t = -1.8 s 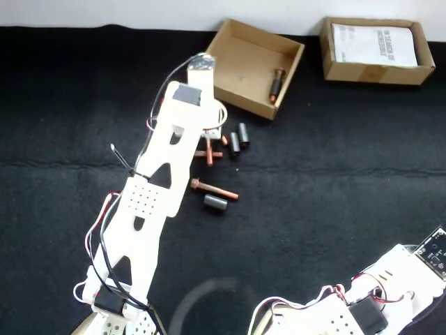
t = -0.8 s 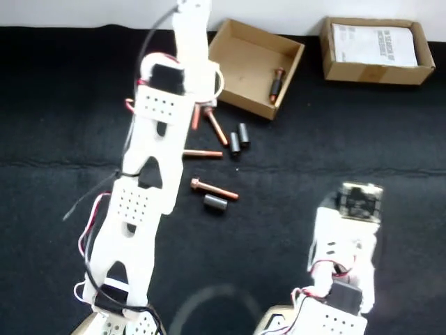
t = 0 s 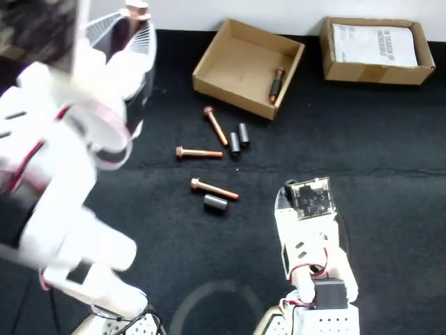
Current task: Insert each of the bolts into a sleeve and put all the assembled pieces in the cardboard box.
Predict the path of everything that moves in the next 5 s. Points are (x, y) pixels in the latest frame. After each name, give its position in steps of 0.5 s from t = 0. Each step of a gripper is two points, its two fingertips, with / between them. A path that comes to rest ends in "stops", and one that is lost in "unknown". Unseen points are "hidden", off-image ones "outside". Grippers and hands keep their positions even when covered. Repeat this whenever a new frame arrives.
copper bolt: (134, 28) (108, 112) (121, 140) (159, 133) (196, 130) (222, 106) (249, 107) (273, 113) (278, 119) stops
dark metal sleeve: (292, 191) (291, 185) (292, 179) (291, 173) (275, 170) (270, 170) stops
left gripper: (124, 12)/(148, 17) (98, 98)/(124, 104) (113, 129)/(136, 135) (154, 124)/(172, 129) (191, 121)/(207, 125) (216, 99)/(234, 101) (243, 99)/(259, 101) (267, 103)/(284, 107) (273, 106)/(289, 114) stops
right gripper: (284, 188)/(300, 186) (283, 183)/(300, 181) (283, 176)/(301, 174) (281, 168)/(299, 166) (265, 165)/(283, 163) (259, 165)/(278, 162) stops

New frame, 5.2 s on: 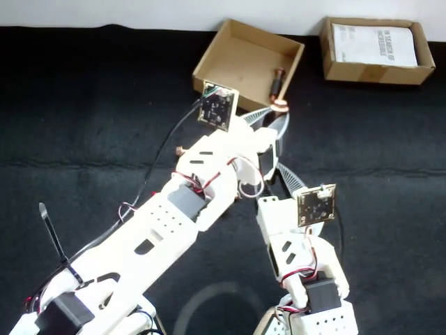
copper bolt: (277, 119) (274, 137) (275, 152) (278, 166) (283, 170) (297, 162) (311, 133) (301, 112) (291, 98) (282, 91) hidden
dark metal sleeve: (269, 170) (274, 171) (277, 171) (279, 172) (283, 171) (297, 163) (311, 133) (300, 111) (296, 102) hidden hidden
left gripper: (272, 108)/(288, 113) (267, 127)/(284, 130) (267, 139)/(286, 142) (268, 145)/(303, 150) (232, 144)/(288, 146) (138, 151)/(199, 149) (119, 183)/(175, 182) (119, 200)/(169, 192) (124, 212)/(172, 205) stops
right gripper: (259, 165)/(277, 163) (264, 165)/(282, 163) (267, 166)/(285, 163) (270, 167)/(288, 164) (273, 165)/(292, 163) (286, 154)/(306, 153) (299, 122)/(321, 120) (290, 105)/(310, 104) (282, 94)/(299, 98) (265, 85)/(280, 92) (248, 89)/(263, 93)

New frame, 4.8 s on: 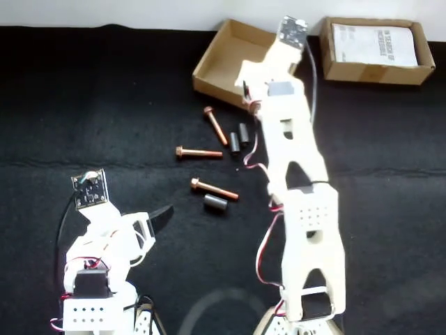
dark metal sleeve: (243, 134) (243, 134) (243, 134) (243, 134) hidden hidden hidden hidden hidden hidden (300, 46)
dark metal sleeve: (235, 143) (235, 143) (235, 143) (235, 143) (235, 143) (235, 143) (233, 143) (230, 144) stops
left gripper: (124, 213)/(173, 206) (122, 214)/(170, 205) (121, 214)/(169, 205) (121, 214)/(169, 205) (121, 214)/(169, 205) (119, 214)/(168, 205) (117, 214)/(166, 204) stops
right gripper: (249, 85)/(263, 91) (246, 94)/(261, 96) (243, 96)/(263, 94) (235, 91)/(261, 88) (237, 112)/(263, 109) (241, 138)/(265, 133) (237, 140)/(258, 135) (237, 139)/(252, 135) (236, 138)/(247, 135) (250, 124)/(260, 123) (285, 62)/(300, 61)

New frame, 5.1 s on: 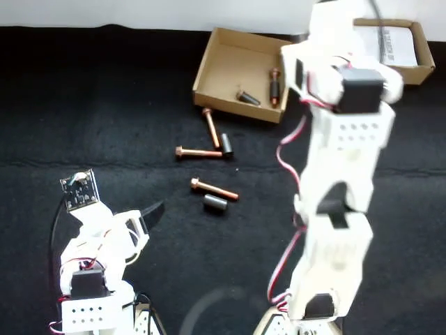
copper bolt: (211, 127) (211, 127) (211, 127) (211, 127) (211, 127) (211, 127) (211, 127) (211, 127) (211, 127) (210, 126) (203, 119)
dark metal sleeve: (300, 46) (336, 98) (384, 174) (413, 220) hidden hidden hidden hidden hidden hidden hidden
left gripper: (116, 214)/(164, 202) (116, 214)/(164, 202) (114, 212)/(162, 200) (112, 206)/(162, 196) (126, 190)/(181, 186) (170, 165)/(222, 165) (188, 143)/(236, 138) (195, 123)/(235, 117) (200, 120)/(220, 116) (203, 116)/(212, 115) (199, 106)/(208, 106)
right gripper: (293, 47)/(309, 46) (318, 103)/(348, 100) (370, 170)/(396, 178) (419, 216)/(433, 231) outside outside (445, 185)/(445, 199) (445, 185)/(445, 199) (445, 185)/(445, 199) (445, 183)/(445, 196) (440, 174)/(445, 187)

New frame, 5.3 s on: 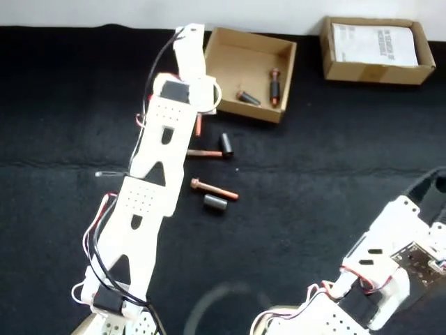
copper bolt: (199, 114) (154, 90) (109, 66) (82, 50) (130, 68) (179, 87) (212, 89) (242, 87) (260, 89) (270, 93) (278, 99)
dark metal sleeve: (441, 183) (383, 172) (326, 160) (279, 152) stops
left gripper: (197, 99)/(206, 100) (146, 78)/(164, 80) (95, 57)/(123, 61) (65, 43)/(100, 49) (117, 60)/(146, 68) (169, 78)/(193, 87) (204, 80)/(225, 87) (234, 79)/(254, 83) (253, 80)/(272, 84) (264, 83)/(282, 89) (273, 88)/(290, 96)
right gripper: (438, 170)/(445, 181) (377, 162)/(390, 170) (317, 154)/(334, 158) (269, 148)/(289, 148) stops

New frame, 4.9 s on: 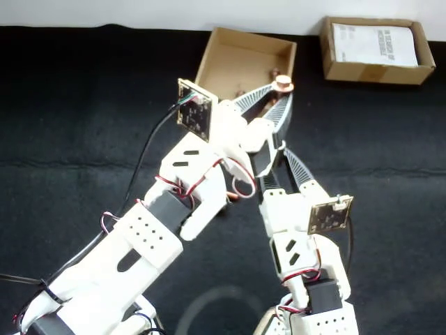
copper bolt: (278, 96) (278, 110) (278, 125) (277, 141) (276, 153) (280, 155) (292, 137) (293, 105) (281, 78) (272, 74) (261, 64)
dark metal sleeve: (276, 152) hidden hidden hidden (275, 155) (280, 154) (292, 137) (293, 104) (282, 77) (272, 73) hidden
left gripper: (273, 85)/(291, 93) (273, 100)/(290, 108) (273, 115)/(289, 123) (271, 131)/(295, 143) (260, 138)/(298, 157) (201, 133)/(252, 148) (136, 144)/(188, 145) (131, 164)/(177, 160) (121, 173)/(163, 163) (111, 181)/(148, 165) (111, 181)/(149, 165)
right gripper: (266, 149)/(286, 149) (266, 149)/(287, 149) (267, 150)/(288, 150) (266, 150)/(287, 150) (265, 150)/(286, 150) (269, 148)/(292, 148) (279, 130)/(305, 130) (281, 99)/(307, 99) (268, 75)/(291, 77) (262, 71)/(282, 73) (252, 64)/(270, 65)

